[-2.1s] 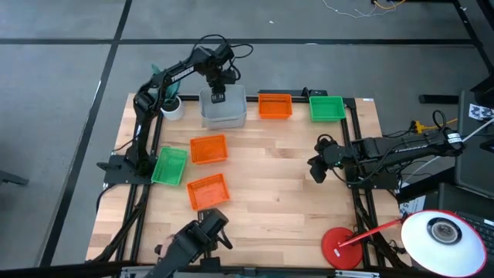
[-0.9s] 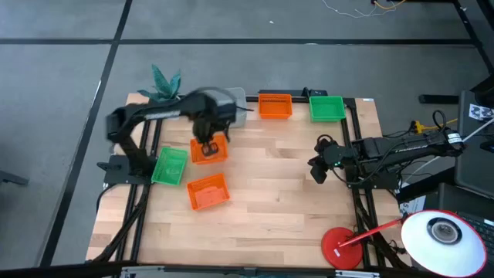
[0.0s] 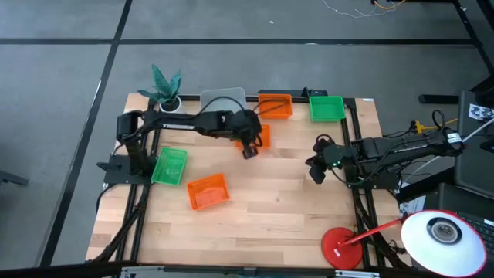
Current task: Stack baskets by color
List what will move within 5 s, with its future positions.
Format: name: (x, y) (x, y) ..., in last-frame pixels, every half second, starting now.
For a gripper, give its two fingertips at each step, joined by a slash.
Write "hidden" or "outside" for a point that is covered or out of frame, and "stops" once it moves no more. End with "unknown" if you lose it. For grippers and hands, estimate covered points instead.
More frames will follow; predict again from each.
orange basket: (208, 192) (208, 192) (262, 174) (298, 161) (305, 159) (306, 159) (307, 158) (309, 158) (308, 155) (302, 149) (298, 145)
green basket: (169, 166) (169, 166) (169, 166) (169, 166) (169, 166) (186, 168) (228, 175) (270, 181) (296, 185) stops
robot's left gripper: (257, 136)/(257, 136) (210, 177)/(210, 177) (239, 175)/(239, 175) (242, 162)/(242, 162) (177, 164)/(177, 164) (219, 172)/(219, 172) (235, 160)/(235, 160) (229, 144)/(229, 144) (213, 133)/(213, 133) stops
robot's right gripper: (306, 163)/(307, 162) (306, 163)/(307, 161) (306, 163)/(307, 161) (305, 164)/(306, 162) (305, 163)/(306, 161) (305, 164)/(306, 162) (303, 164)/(304, 162) (304, 162)/(305, 160) (304, 156)/(306, 154) (295, 144)/(297, 142) (279, 144)/(280, 142)

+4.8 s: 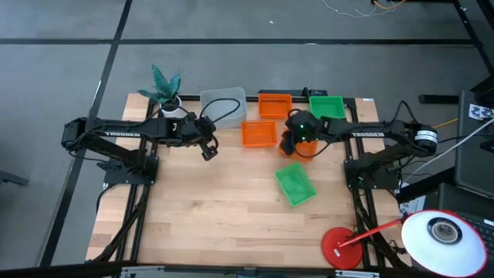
grey basket stack: (223, 108) (223, 108) (223, 108) (223, 108) (230, 105) stops
robot's left gripper: (214, 134)/(214, 134) (214, 134)/(214, 134) (205, 141)/(205, 141) (211, 138)/(211, 138) (229, 124)/(229, 124) (231, 122)/(231, 122) (219, 140)/(219, 140) (211, 162)/(211, 162) (205, 159)/(205, 159) (199, 167)/(199, 167) (199, 165)/(199, 165)
robot's right gripper: (282, 136)/(283, 134) (292, 166)/(293, 164) (299, 174)/(300, 172) (297, 169)/(298, 167) (296, 168)/(297, 165) stops

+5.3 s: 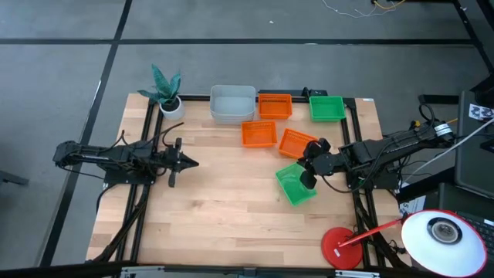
green basket: (296, 185) (296, 185) (296, 185) (296, 185) (296, 185) (296, 185) (297, 183) (295, 182) (298, 168) (315, 133) (328, 105)
robot's right gripper: (297, 163)/(298, 161) (297, 169)/(298, 167) (294, 159)/(295, 156) (295, 167)/(296, 165) (304, 174)/(307, 172) (296, 177)/(303, 171) (283, 193)/(288, 187) (288, 193)/(293, 188) (289, 171)/(289, 171) (315, 120)/(315, 120) (327, 111)/(327, 111)

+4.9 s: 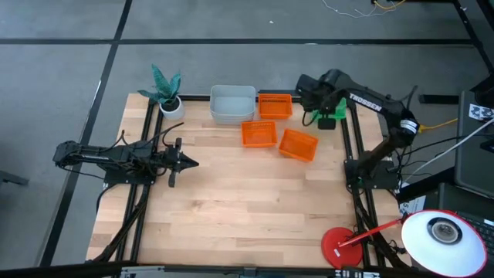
robot's right gripper: (327, 111)/(327, 111) (327, 108)/(327, 108) (331, 112)/(331, 112) (330, 115)/(330, 114) (325, 115)/(325, 114) (327, 115)/(328, 111) (329, 115)/(331, 109) (318, 126)/(320, 122) (318, 130)/(321, 126) (320, 123)/(323, 119) (304, 130)/(307, 127)

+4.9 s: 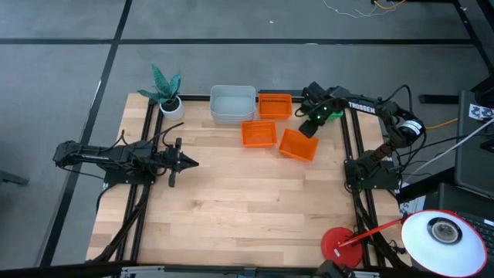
orange basket: (298, 145) (297, 146) (297, 147) (297, 147) (296, 146) (292, 134) (287, 115) (282, 96) (279, 96) (277, 100) (276, 104)
robot's right gripper: (307, 131)/(310, 128) (300, 133)/(303, 129) (295, 132)/(297, 128) (300, 143)/(301, 139) (297, 140)/(298, 138) (289, 127)/(289, 127) (286, 87)/(286, 87) (281, 81)/(281, 81) (278, 88)/(278, 88) (277, 92)/(277, 92) (276, 95)/(276, 93)

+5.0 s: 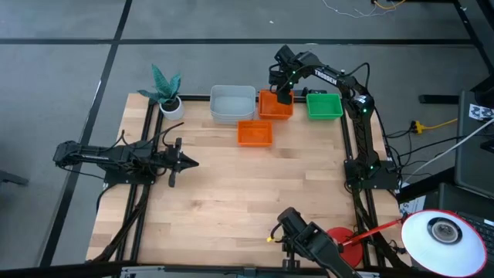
robot's right gripper: (276, 95)/(276, 93) (277, 95)/(278, 92) (262, 134)/(258, 133) (269, 138)/(269, 136) (260, 148)/(260, 145) (254, 147)/(254, 144) (251, 145)/(250, 143) (251, 147)/(250, 144) (254, 147)/(254, 145) (258, 150)/(257, 147) (254, 146)/(253, 142)

